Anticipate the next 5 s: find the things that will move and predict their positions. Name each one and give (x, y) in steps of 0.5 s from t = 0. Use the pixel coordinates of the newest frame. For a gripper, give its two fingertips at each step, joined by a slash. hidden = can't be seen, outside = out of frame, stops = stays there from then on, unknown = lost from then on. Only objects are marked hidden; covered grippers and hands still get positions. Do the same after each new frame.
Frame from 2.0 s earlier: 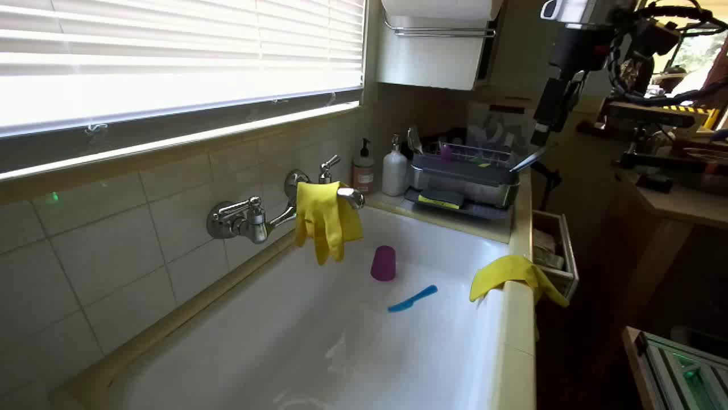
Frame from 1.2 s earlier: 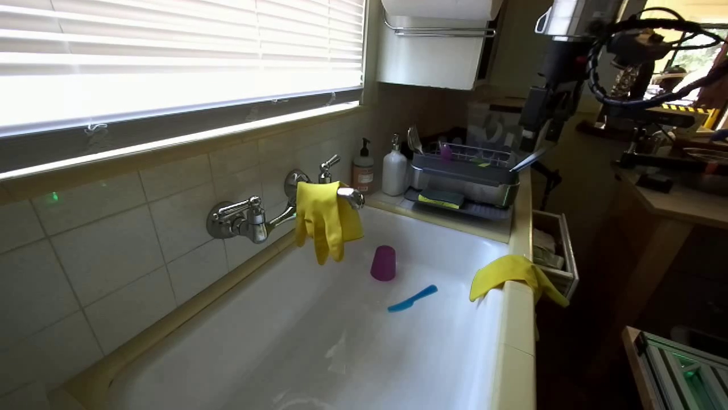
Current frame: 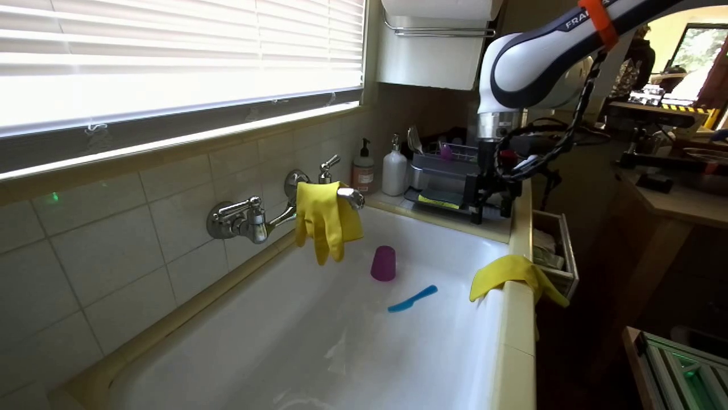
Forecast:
gripper: (505, 217)/(478, 224) (505, 219)/(478, 226) (501, 241)/(481, 252) (494, 247)/(479, 261) (493, 250)/(482, 268) (492, 261)/(482, 281) (493, 268)/(487, 281) (491, 274)/(490, 275) (488, 274)/(488, 274) (474, 266)/(474, 266) (477, 260)/(469, 266)

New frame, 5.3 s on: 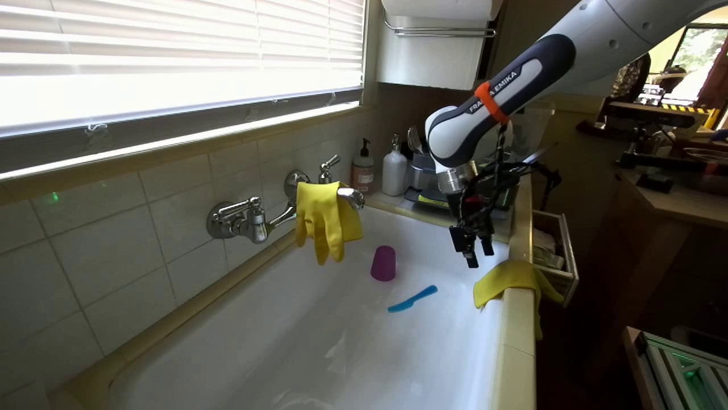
gripper: (490, 255)/(476, 267) (500, 245)/(476, 259) (519, 250)/(490, 265) (526, 256)/(495, 271) (523, 261)/(491, 275) (518, 266)/(499, 275) (509, 268)/(507, 269) (509, 268)/(507, 268) (508, 266)/(506, 267) (514, 260)/(496, 267) (516, 247)/(486, 259)

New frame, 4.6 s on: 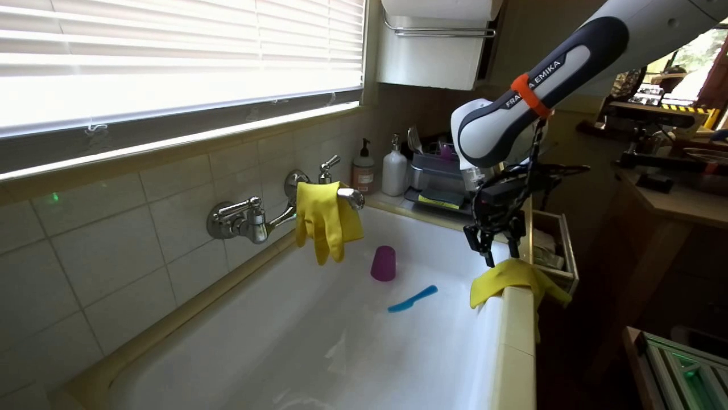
gripper: (515, 257)/(493, 266) (516, 245)/(487, 257) (530, 244)/(504, 257) (549, 250)/(525, 262) (553, 256)/(530, 268) (559, 249)/(537, 265) (566, 240)/(550, 262) (555, 246)/(545, 269) (538, 251)/(526, 271) (527, 256)/(511, 270) (527, 262)/(508, 276)

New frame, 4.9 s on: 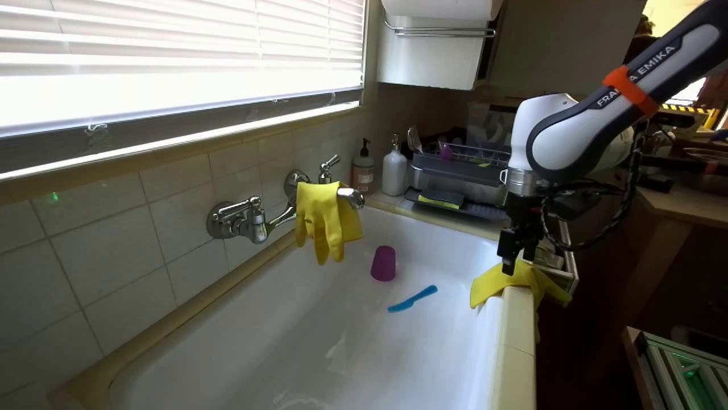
yellow rubber glove: (518, 281) (518, 281) (518, 283) (518, 283) (518, 282) (518, 270) (513, 255) (509, 243) (493, 236) (469, 230) (448, 222)
gripper: (527, 260)/(509, 274) (523, 264)/(503, 278) (520, 267)/(504, 280) (518, 269)/(513, 274) (517, 269)/(516, 270) (515, 252)/(515, 253) (509, 234)/(508, 235) (502, 220)/(501, 221) (492, 211)/(491, 212) (478, 204)/(476, 205) (460, 198)/(458, 198)

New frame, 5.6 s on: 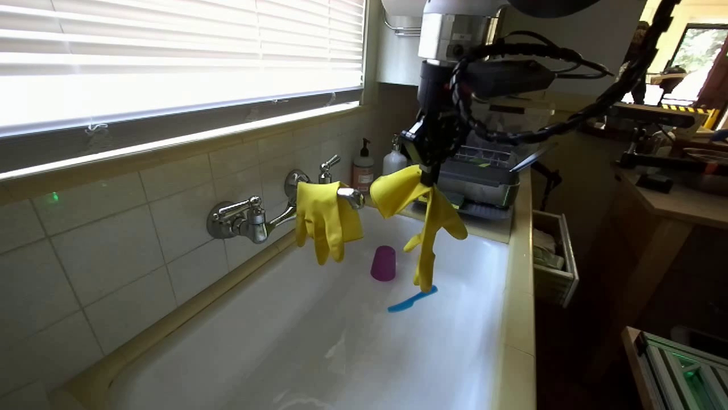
yellow rubber glove: (422, 212) (389, 203) (365, 195) (343, 186) (333, 184) (327, 197) (322, 210) (321, 212) (321, 210) (319, 208) (316, 216)
gripper: (429, 183)/(428, 183) (398, 170)/(396, 171) (364, 157)/(362, 157) (342, 144)/(340, 144) (339, 133)/(337, 133) (344, 150)/(342, 150) (339, 168)/(337, 167) (337, 172)/(335, 171) (342, 169)/(340, 168) (343, 172)/(341, 171) (352, 175)/(331, 163)

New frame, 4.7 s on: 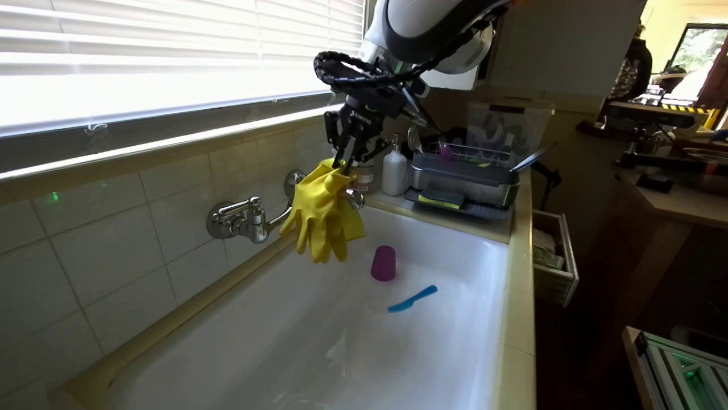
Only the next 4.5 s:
yellow rubber glove: (318, 208) (314, 222) (309, 242) (309, 296) (308, 351) (308, 366) stops
gripper: (346, 174)/(337, 168) (358, 176)/(327, 158) (362, 183)/(325, 163) (361, 182)/(323, 163) (381, 193)/(336, 178) (409, 216)/(360, 212) (413, 247)/(367, 257) (410, 252)/(366, 266) (405, 254)/(361, 264) (384, 282)/(340, 291)

